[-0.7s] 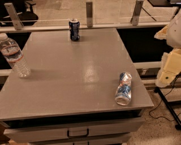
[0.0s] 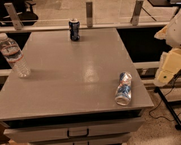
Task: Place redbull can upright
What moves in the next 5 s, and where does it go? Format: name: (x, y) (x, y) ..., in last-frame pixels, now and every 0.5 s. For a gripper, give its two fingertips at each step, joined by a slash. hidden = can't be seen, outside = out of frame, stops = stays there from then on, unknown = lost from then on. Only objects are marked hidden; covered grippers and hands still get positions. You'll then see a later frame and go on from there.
crushed blue and silver Red Bull can: (124, 89) (124, 89) (124, 89) (124, 89) (124, 89) (124, 89) (124, 89) (124, 86) (121, 79) (116, 67) (109, 52)
robot gripper with yellow fingers: (158, 84)/(155, 36) (139, 86)/(150, 43) (125, 86)/(147, 52) (115, 84)/(146, 62) (111, 82)/(148, 71) (109, 83)/(144, 76) (115, 82)/(137, 80) (117, 77)/(133, 74) (114, 68)/(128, 65) (109, 55)/(121, 52) (103, 37)/(110, 34)

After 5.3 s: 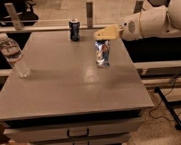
crushed blue and silver Red Bull can: (103, 51) (104, 49) (105, 44) (105, 42) (105, 43) (104, 45) (104, 47) (104, 50) (105, 51) (105, 52) (107, 53)
robot gripper with yellow fingers: (95, 36)/(102, 32) (96, 33)/(103, 28) (98, 29)/(103, 23) (97, 29)/(103, 19) (97, 32)/(102, 21) (97, 36)/(102, 25) (97, 40)/(101, 28) (98, 43)/(101, 32) (98, 45)/(102, 33) (99, 47)/(102, 33) (100, 57)/(109, 27)

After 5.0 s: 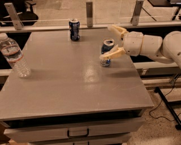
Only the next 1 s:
robot gripper with yellow fingers: (100, 57)/(109, 27) (104, 59)/(120, 21) (107, 56)/(132, 15)

